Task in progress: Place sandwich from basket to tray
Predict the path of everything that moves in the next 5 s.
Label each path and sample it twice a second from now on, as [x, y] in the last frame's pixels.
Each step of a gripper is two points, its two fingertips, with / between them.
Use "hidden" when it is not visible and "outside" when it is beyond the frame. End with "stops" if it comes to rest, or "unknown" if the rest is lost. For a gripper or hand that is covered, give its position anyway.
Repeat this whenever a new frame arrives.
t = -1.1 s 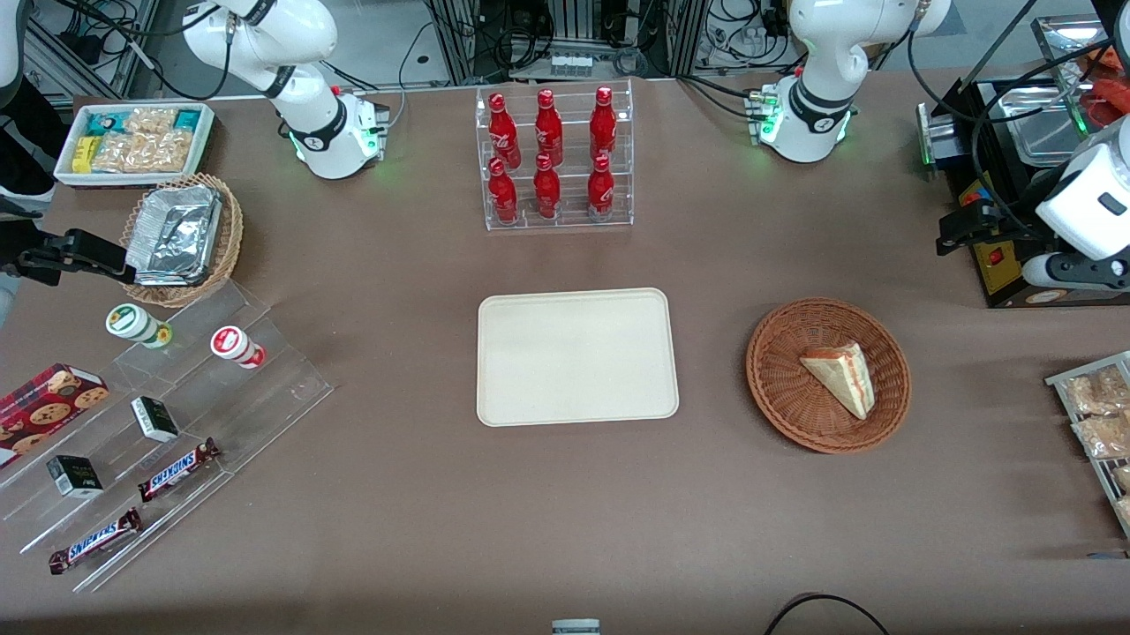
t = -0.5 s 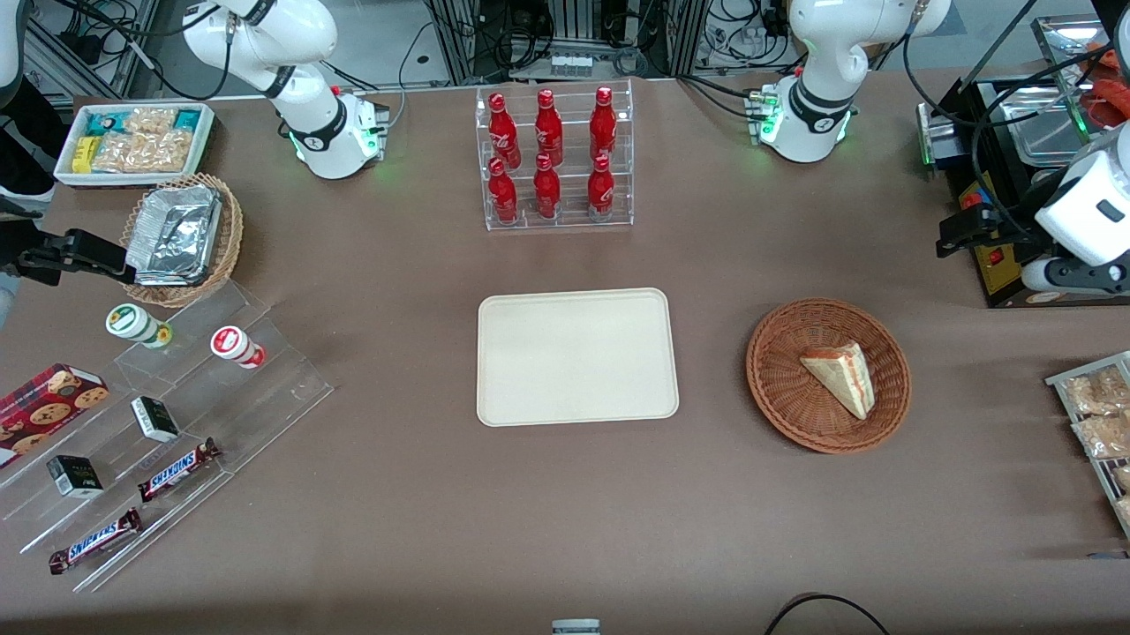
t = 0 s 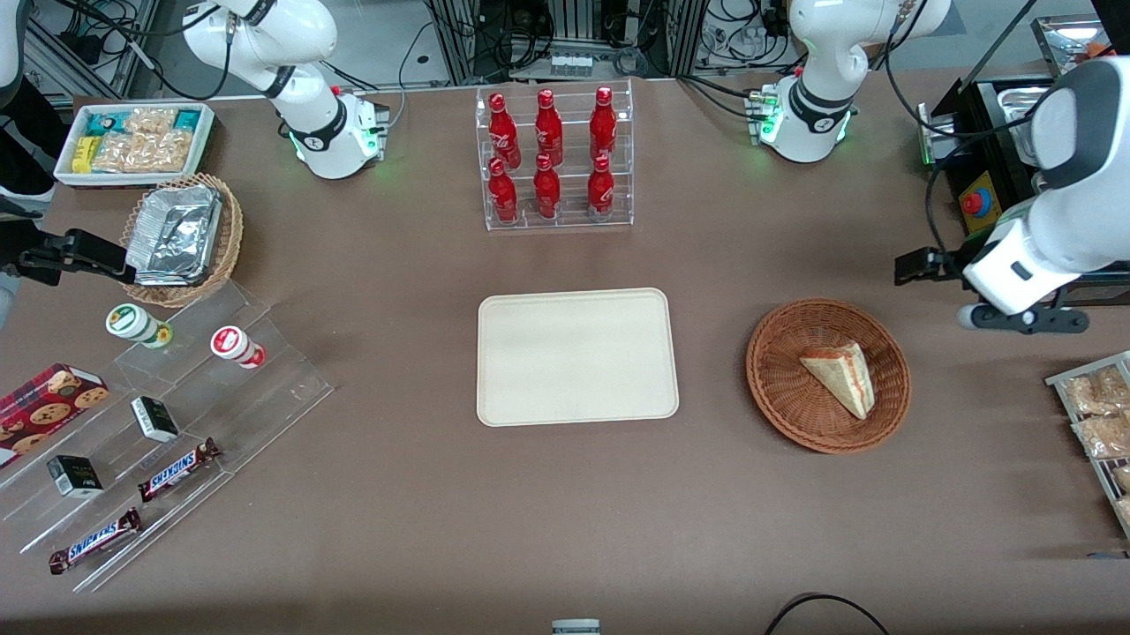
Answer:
triangular sandwich: [842, 376] [842, 376] [842, 376] [842, 376] [842, 376] [842, 376] [842, 376] [843, 375] [840, 363] [757, 362] [674, 361]
gripper: [900, 279]/[962, 282] [865, 318]/[920, 320] [853, 340]/[901, 326] [830, 364]/[864, 333] [833, 367]/[867, 336] [827, 376]/[860, 344] [827, 381]/[856, 352] [835, 369]/[847, 359] [846, 347]/[853, 341] [757, 333]/[767, 331] [664, 336]/[673, 335]

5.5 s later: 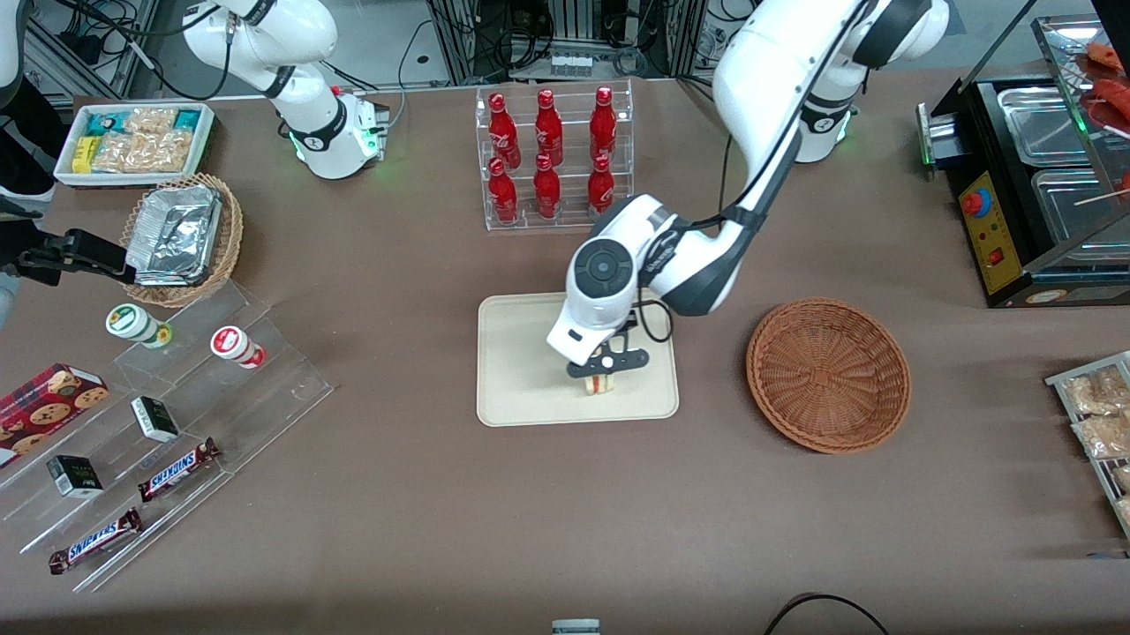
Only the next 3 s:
gripper: [593, 338]/[602, 337] [576, 343]/[584, 341] [571, 347]/[586, 343] [550, 354]/[596, 342] [579, 348]/[631, 333] [682, 360]/[739, 347] [803, 335]/[865, 331]

